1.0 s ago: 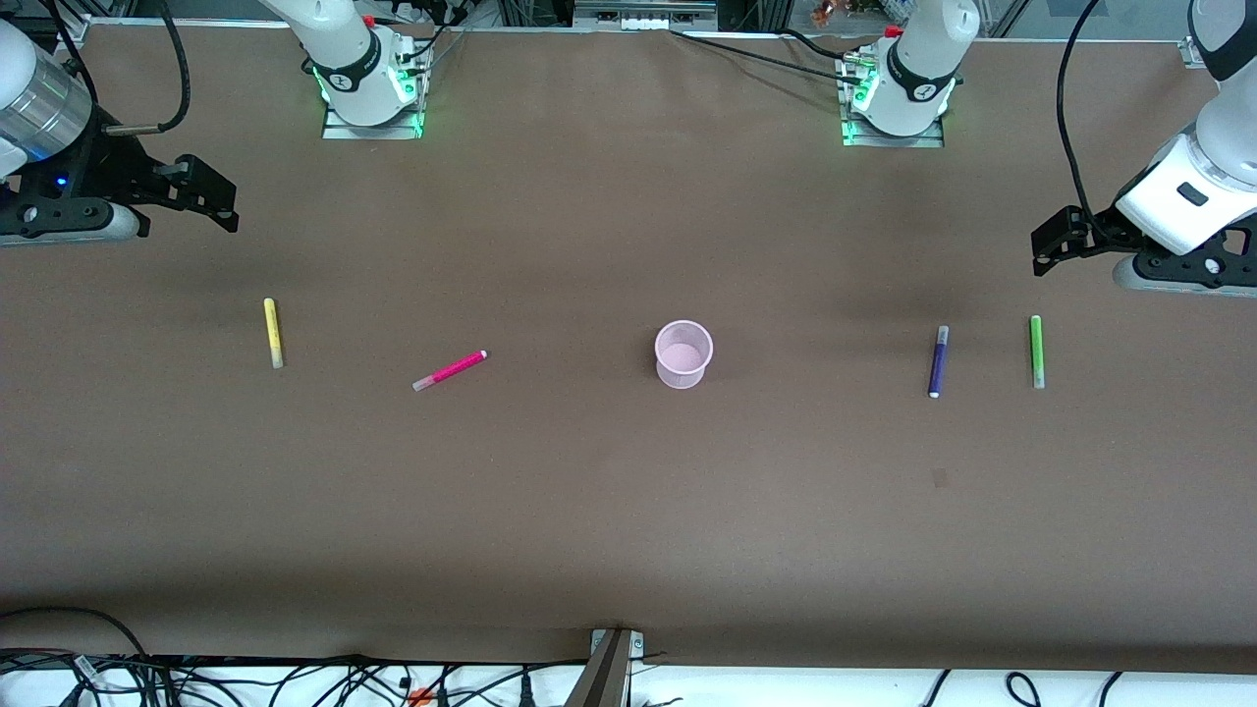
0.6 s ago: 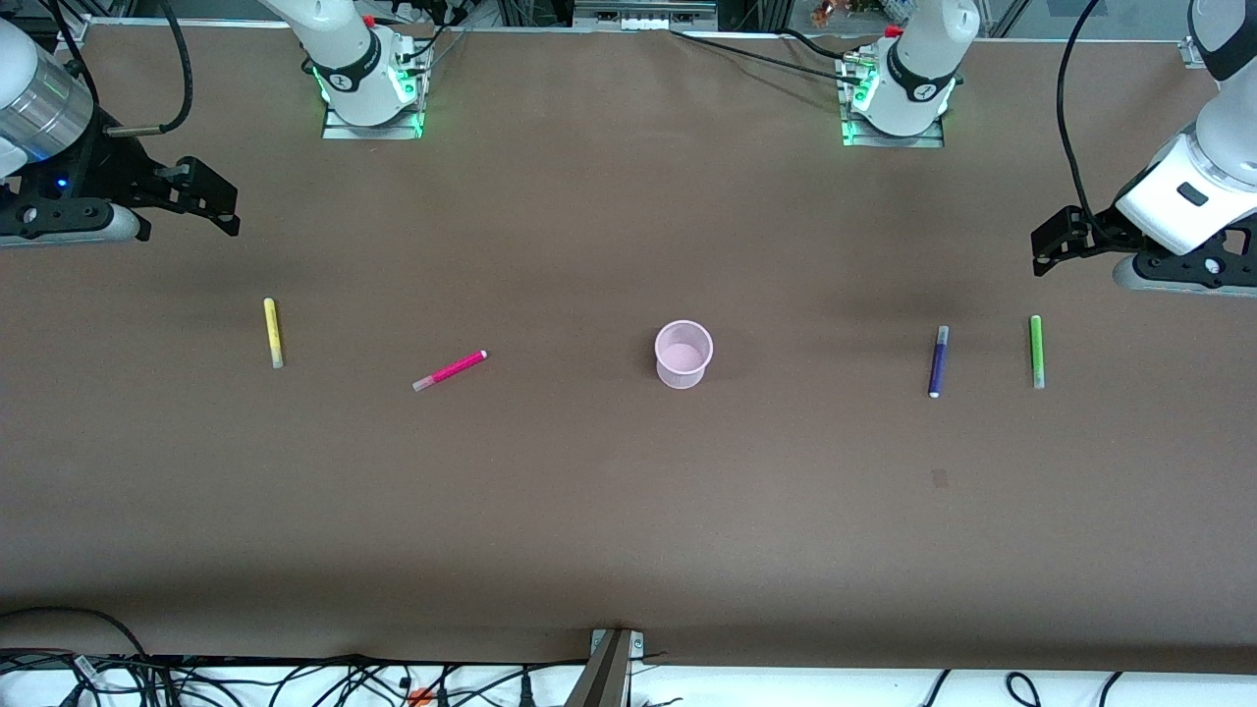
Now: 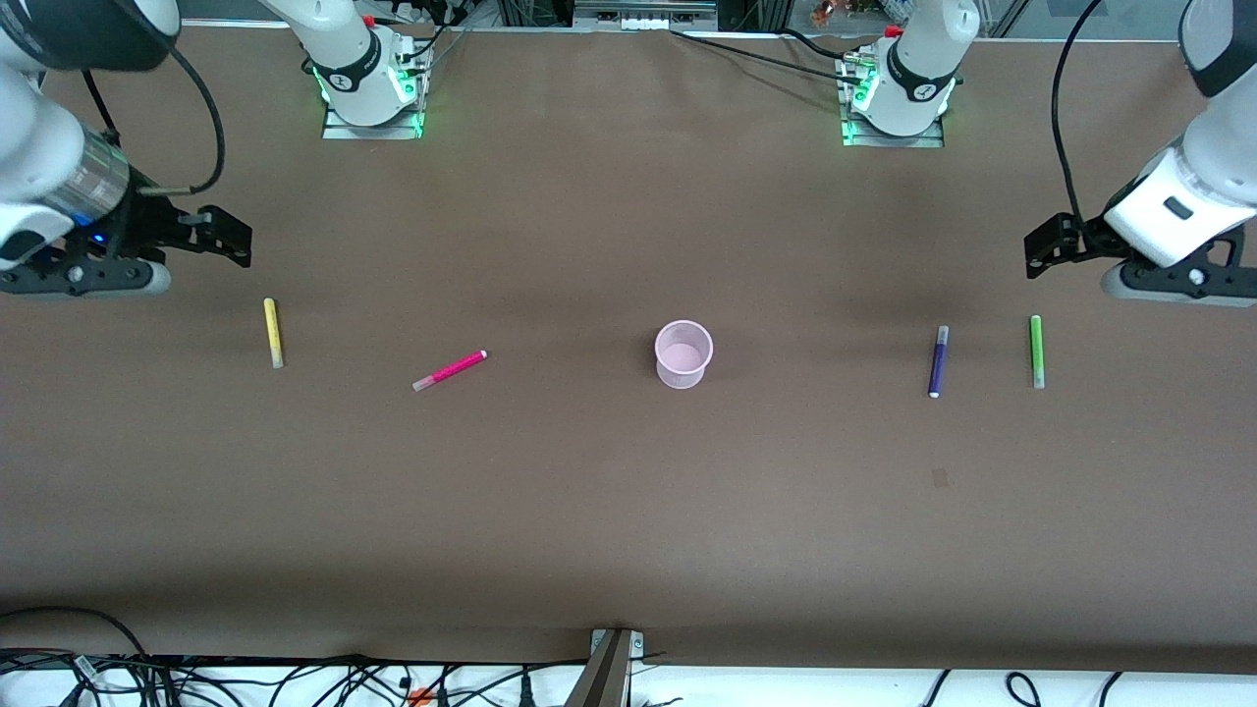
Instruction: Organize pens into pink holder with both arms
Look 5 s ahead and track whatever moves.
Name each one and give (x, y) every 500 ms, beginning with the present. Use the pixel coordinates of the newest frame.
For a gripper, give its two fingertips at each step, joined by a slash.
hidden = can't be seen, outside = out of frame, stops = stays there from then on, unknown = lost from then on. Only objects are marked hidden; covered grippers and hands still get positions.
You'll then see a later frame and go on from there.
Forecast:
pink pen: (450, 369) (450, 369) (450, 369) (450, 369) (450, 369) (450, 369) (450, 369) (450, 369) (452, 365) (464, 342) (469, 318)
purple pen: (939, 361) (939, 361) (939, 361) (939, 361) (939, 361) (941, 361) (931, 357) (891, 350) (813, 346) (738, 349) (693, 352)
robot's left gripper: (1030, 271)/(1107, 277) (966, 327)/(1030, 335) (937, 375)/(991, 396) (927, 369)/(976, 392) (921, 369)/(953, 384) (927, 376)/(936, 380) (938, 370)/(947, 375) (889, 362)/(896, 369) (801, 353)/(803, 363) (719, 342)/(718, 355) (679, 337)/(677, 349)
robot's right gripper: (168, 263)/(246, 261) (250, 266)/(314, 280) (387, 294)/(432, 325) (444, 322)/(475, 360) (467, 332)/(489, 367) (479, 342)/(492, 364) (477, 344)/(490, 363) (474, 344)/(487, 363) (477, 351)/(482, 358) (491, 313)/(497, 321) (493, 286)/(499, 296)

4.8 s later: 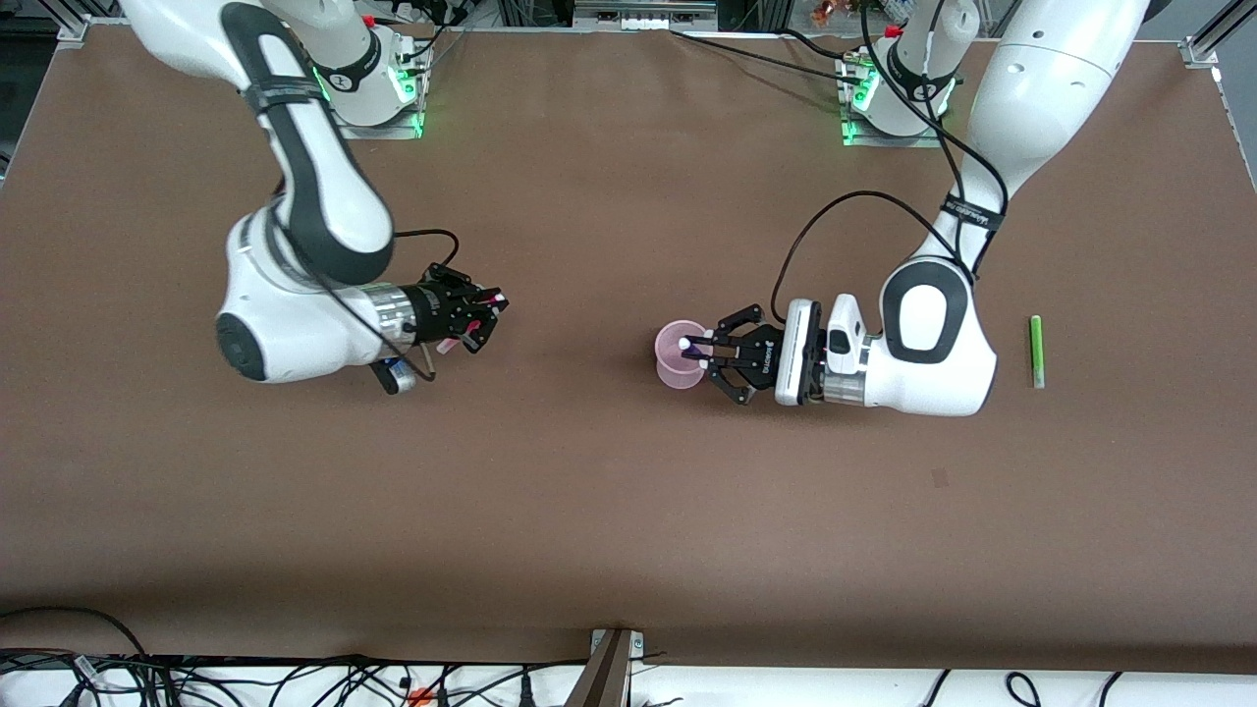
pink pen: (473, 322) (461, 311) (466, 305) (549, 310) (660, 298) (707, 296) (707, 313) (699, 333) (689, 350) stops
robot's left gripper: (686, 341)/(684, 353) (681, 324)/(677, 346) (718, 297)/(711, 361) (828, 279)/(837, 342) (947, 282)/(990, 333) (1034, 284)/(1112, 314) (1049, 318)/(1135, 322) (1070, 270)/(1155, 273) (1047, 260)/(1128, 260) (1032, 252)/(1112, 254) (1031, 250)/(1112, 252)
robot's right gripper: (498, 294)/(504, 303) (469, 276)/(475, 287) (480, 271)/(485, 282) (544, 283)/(548, 294) (683, 282)/(686, 293) (739, 274)/(741, 284) (739, 297)/(741, 307) (732, 307)/(734, 316) (723, 310)/(726, 331) (693, 312)/(707, 361) (593, 331)/(621, 373)

